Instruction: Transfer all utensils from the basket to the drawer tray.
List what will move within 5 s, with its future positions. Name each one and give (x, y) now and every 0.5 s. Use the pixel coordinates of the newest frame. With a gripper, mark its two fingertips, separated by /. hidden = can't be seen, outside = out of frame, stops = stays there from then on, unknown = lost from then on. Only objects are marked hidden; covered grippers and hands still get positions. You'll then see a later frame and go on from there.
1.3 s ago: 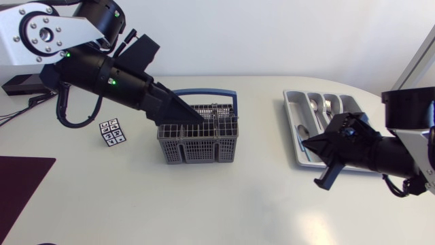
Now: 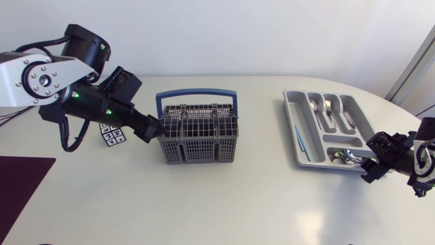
gray cutlery basket with blue handle: (198, 129) (198, 129) (199, 129) (200, 129) (202, 131) (204, 132) stops
robot's left gripper: (144, 117)/(167, 132) (136, 114)/(160, 128) (144, 120)/(167, 135) (154, 123)/(177, 136) (155, 126)/(178, 138) (138, 112)/(162, 122) (160, 130)/(181, 140) (158, 130)/(179, 142) (156, 132)/(178, 144) (160, 137)/(162, 138) (122, 120)/(143, 129)
robot's right gripper: (361, 161)/(377, 147) (341, 144)/(365, 123) (261, 126)/(266, 120) (232, 124)/(232, 123) (233, 128)/(233, 128) (248, 117)/(248, 117) (253, 137)/(253, 137) (249, 139)/(249, 139) (249, 139)/(249, 139) (253, 137)/(253, 137) (285, 124)/(302, 113)

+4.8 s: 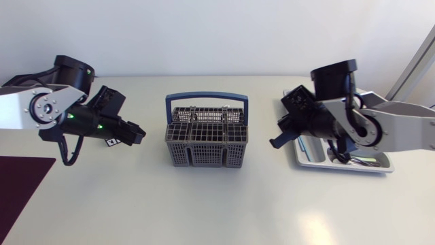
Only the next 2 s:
robot's left gripper: (137, 130)/(147, 135) (104, 116)/(131, 127) (83, 113)/(116, 125) (47, 118)/(88, 126) (52, 141)/(91, 145)
robot's right gripper: (278, 124)/(282, 121) (305, 120)/(335, 103) (342, 120)/(384, 107) (346, 136)/(391, 127) (342, 149)/(383, 147)

